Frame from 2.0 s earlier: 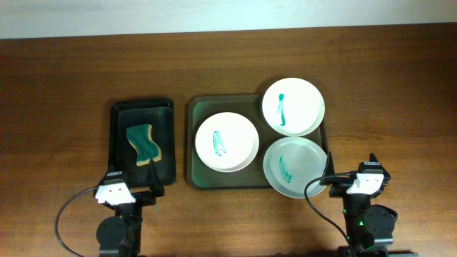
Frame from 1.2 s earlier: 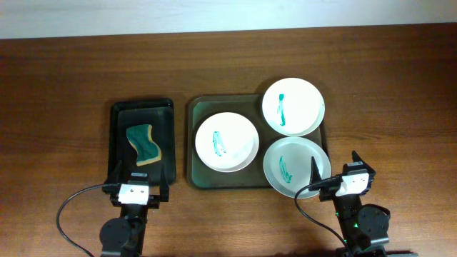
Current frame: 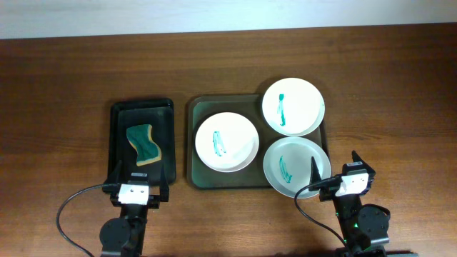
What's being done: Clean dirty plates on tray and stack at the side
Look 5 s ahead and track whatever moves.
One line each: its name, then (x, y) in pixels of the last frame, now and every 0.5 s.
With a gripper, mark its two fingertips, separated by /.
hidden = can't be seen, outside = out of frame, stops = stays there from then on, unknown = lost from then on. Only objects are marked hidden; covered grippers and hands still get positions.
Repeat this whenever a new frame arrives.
green and yellow sponge: (144, 145) (144, 145) (144, 145) (144, 145) (144, 145) (144, 145) (144, 145) (145, 142) (145, 139) (145, 138) (167, 119)
robot's left gripper: (121, 162)/(161, 164) (118, 159)/(158, 161) (105, 111)/(150, 118) (140, 98)/(175, 104) (121, 125)/(146, 120) (136, 142)/(154, 139) (144, 144)/(144, 144) (127, 139)/(149, 134) (136, 144)/(153, 140) (145, 136)/(145, 136) (182, 100)/(182, 100)
robot's right gripper: (314, 158)/(352, 152) (317, 153)/(357, 147) (318, 127)/(359, 117) (279, 126)/(306, 119) (262, 127)/(284, 126) (264, 125)/(286, 125) (265, 125)/(287, 125) (265, 125)/(288, 125) (265, 125)/(288, 125) (266, 125)/(288, 126) (257, 132)/(274, 135)

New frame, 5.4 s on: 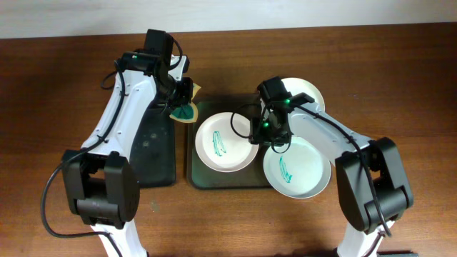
green and yellow sponge: (184, 104) (194, 110) (204, 121) (210, 133) (215, 134) (217, 137) (217, 140) (218, 132) (198, 108) (170, 90) (164, 89)
pinkish white plate: (227, 142) (225, 139) (223, 136) (223, 135) (223, 137) (223, 135) (222, 135) (222, 133) (222, 130) stops
robot's left gripper: (186, 101)/(186, 101) (197, 105)/(197, 105) (211, 122)/(211, 122) (216, 128)/(216, 128) (221, 115)/(221, 115) (223, 141)/(223, 141) (214, 123)/(214, 123) (222, 124)/(222, 124) (205, 100)/(205, 100) (167, 86)/(167, 86) (163, 85)/(163, 85)
robot's right gripper: (250, 140)/(264, 141) (256, 140)/(257, 140) (254, 138)/(254, 138) (253, 139)/(253, 139) (253, 138)/(253, 138) (253, 139)/(254, 139) (253, 138)/(253, 138) (253, 139)/(253, 139) (253, 138)/(253, 139) (247, 132)/(254, 134) (255, 128)/(255, 128)

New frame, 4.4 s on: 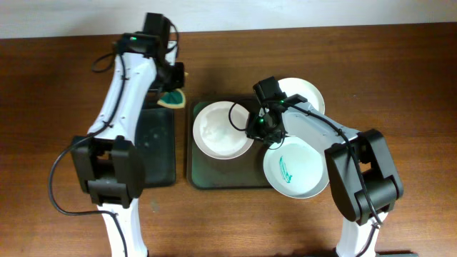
green and yellow sponge: (172, 91) (164, 89) stops
pinkish white plate: (224, 130) (221, 128) (234, 128) (235, 119) (232, 113) (294, 111) (353, 111) (356, 122) (360, 133) (361, 137) (362, 137)
pale blue plate: (297, 167) (297, 167) (297, 167) (297, 167) (297, 167) (297, 167) (297, 167) (297, 167) (297, 167) (288, 166) (273, 164)
robot's left gripper: (174, 87)/(174, 87) (164, 85)/(164, 85) stops
robot's right gripper: (248, 134)/(256, 137) (251, 131)/(251, 131) (263, 118)/(263, 118) (254, 113)/(254, 113) (257, 110)/(258, 110) (282, 110)/(282, 110) (390, 133)/(390, 133) (389, 147)/(396, 152) (348, 143)/(362, 149) (325, 168)/(339, 170) (328, 170)/(331, 170)

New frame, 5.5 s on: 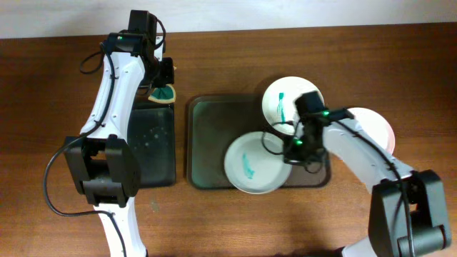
green and yellow sponge: (163, 86) (169, 87) (216, 130) (221, 147) (217, 132) (220, 129) (202, 116) (178, 99) (154, 81) stops
pale blue plate: (258, 162) (228, 142) (226, 139) (226, 142) (225, 139) (225, 139) (230, 139) (237, 138) (244, 137) (236, 113) (239, 115)
robot's left gripper: (163, 82)/(163, 82) (170, 83)/(170, 83) (218, 126)/(218, 126) (225, 147)/(225, 147) (218, 118)/(218, 118) (224, 135)/(224, 135) (208, 106)/(208, 106) (172, 77)/(172, 77) (153, 77)/(153, 77) stops
robot's right gripper: (287, 160)/(287, 160) (258, 149)/(258, 149) (256, 148)/(256, 148) (256, 149)/(256, 149) (255, 147)/(255, 147) (254, 149)/(255, 149) (254, 149)/(255, 149) (258, 147)/(258, 147) (270, 127)/(270, 127) (258, 112)/(259, 112) (259, 115)/(260, 115)

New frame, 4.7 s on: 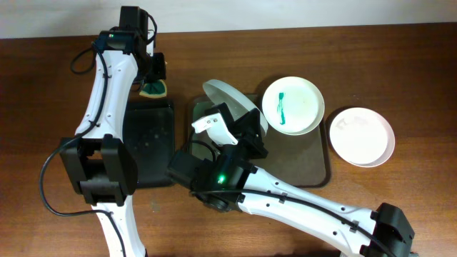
green and yellow sponge: (154, 81) (154, 81) (154, 83) (154, 83) (154, 83) (154, 83) (154, 83) (154, 83) (154, 82) (170, 87) (218, 109)
pale blue plate: (236, 109) (241, 119) (332, 105) (388, 128) (365, 136) stops
cream white plate: (293, 106) (293, 106) (293, 106) (293, 106) (293, 106) (293, 106) (293, 106) (289, 109) (284, 113) (249, 132) (243, 132)
robot's left gripper: (153, 77)/(153, 77) (153, 77)/(153, 77) (153, 79)/(153, 79) (153, 79)/(153, 79) (153, 79)/(153, 79) (153, 79)/(153, 79) (153, 79)/(153, 79) (153, 79)/(153, 79) (153, 78)/(153, 78) (164, 79)/(164, 79) (230, 108)/(230, 108)
robot's right gripper: (257, 111)/(257, 111) (270, 117)/(271, 117) (382, 120)/(382, 120) (418, 145)/(418, 146) (389, 143)/(399, 150) (321, 92)/(336, 94) (312, 100)/(326, 100) (317, 101)/(326, 101) (316, 112)/(316, 112) (276, 132)/(276, 132) (273, 131)/(274, 131)

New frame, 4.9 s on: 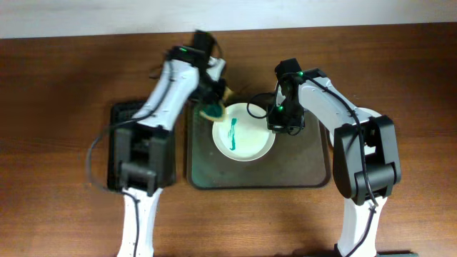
green and yellow sponge: (214, 104) (233, 126) (232, 142) (233, 134) (230, 118) (235, 134) (235, 116) (216, 98) (166, 79) (152, 79) (146, 79)
cream white plate: (243, 132) (243, 132) (242, 135) (243, 127) (242, 124) (241, 128) (240, 125) (241, 126) (241, 126) (256, 119) (267, 119)
robot's left gripper: (218, 100)/(218, 100) (238, 122)/(238, 122) (236, 149)/(236, 149) (237, 127)/(237, 127) (233, 112)/(233, 112) (240, 129)/(240, 129) (234, 109)/(234, 109) (214, 93)/(214, 93) (169, 74)/(169, 74) (147, 78)/(147, 78) (147, 75)/(147, 75)
robot's right gripper: (274, 131)/(274, 131) (273, 131)/(273, 131) (271, 133)/(271, 133) (273, 129)/(273, 130) (271, 131)/(271, 131) (272, 132)/(272, 132) (271, 131)/(271, 131) (271, 132)/(271, 132) (269, 131)/(272, 132) (281, 125)/(281, 125) (293, 112)/(294, 112)

